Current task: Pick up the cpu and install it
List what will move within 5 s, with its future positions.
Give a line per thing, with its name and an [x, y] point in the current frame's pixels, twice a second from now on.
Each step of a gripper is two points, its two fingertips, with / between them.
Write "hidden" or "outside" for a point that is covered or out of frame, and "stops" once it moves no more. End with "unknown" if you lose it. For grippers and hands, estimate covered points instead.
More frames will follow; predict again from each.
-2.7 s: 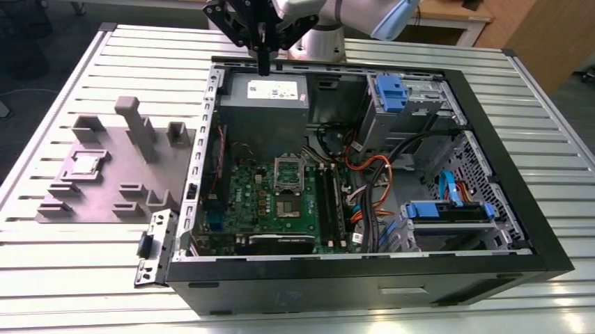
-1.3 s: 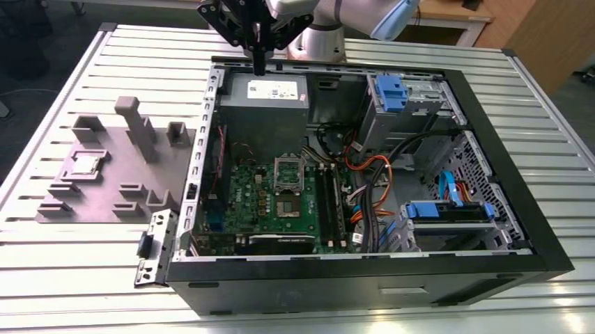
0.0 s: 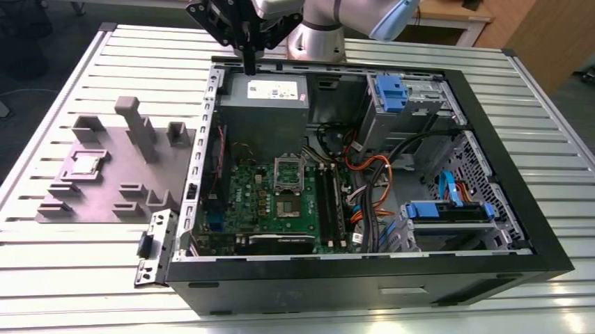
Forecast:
gripper: [253, 74]/[253, 74] [253, 74]/[252, 74] [251, 74]/[251, 74] [248, 74]/[247, 74] [244, 74]/[244, 74] [242, 74]/[242, 74] [242, 74]/[241, 74] [240, 74]/[239, 74] [236, 74]/[235, 74] [232, 74]/[231, 74] [228, 74]/[227, 74]

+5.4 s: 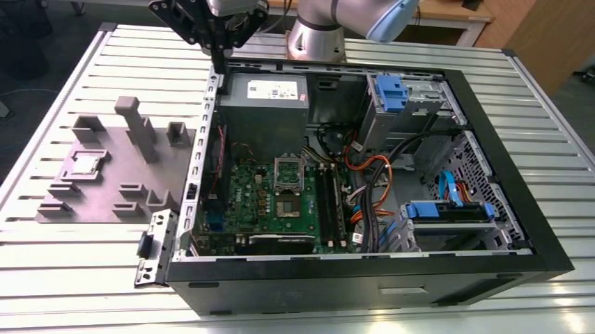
gripper: [225, 74]/[224, 74] [221, 74]/[221, 74] [217, 74]/[217, 74] [213, 73]/[212, 73] [209, 73]/[208, 73] [204, 73]/[204, 73] [204, 73]/[203, 73] [202, 73]/[201, 73] [199, 73]/[198, 73] [195, 73]/[195, 73] [192, 73]/[191, 73]

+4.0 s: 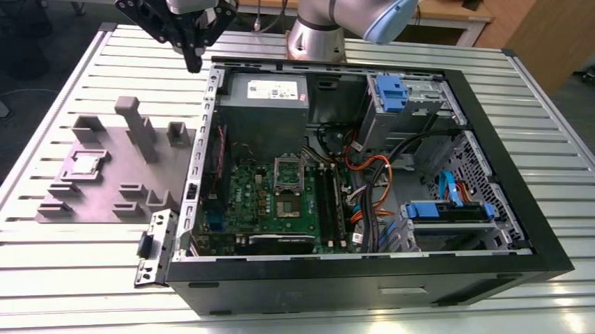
gripper: [199, 73]/[198, 73] [195, 73]/[195, 73] [192, 73]/[191, 73] [189, 73]/[188, 73] [186, 73]/[185, 73] [184, 73]/[184, 73] [183, 73]/[183, 73] [180, 73]/[179, 73] [176, 73]/[175, 73] [172, 73]/[171, 72] [170, 72]/[169, 72]

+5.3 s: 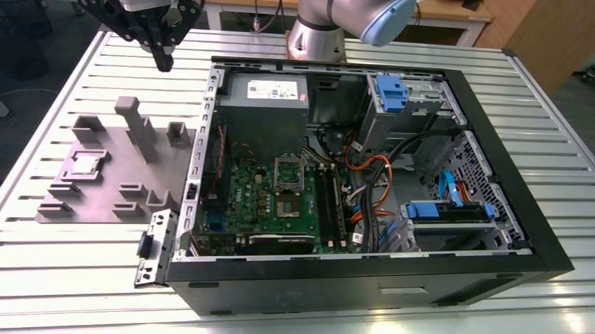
gripper: [169, 72]/[169, 72] [167, 72]/[167, 72] [166, 72]/[166, 72] [165, 72]/[165, 72] [164, 72]/[163, 72] [160, 73]/[159, 73] stops

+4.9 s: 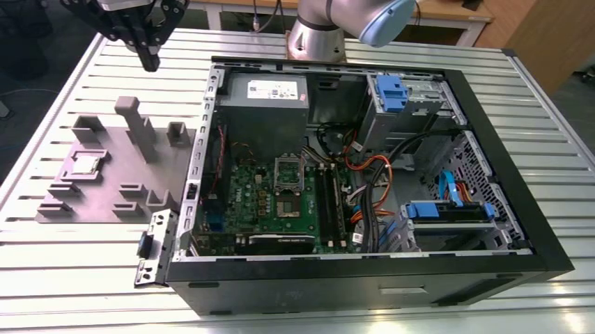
gripper: [156, 73]/[155, 73] [154, 73]/[154, 73] [153, 73]/[153, 73] [153, 73]/[152, 73] [151, 73]/[151, 73] [150, 73]/[149, 73] [149, 73]/[149, 73] [143, 73]/[142, 72] [141, 73]/[141, 73] [137, 73]/[137, 73] [133, 73]/[133, 73]

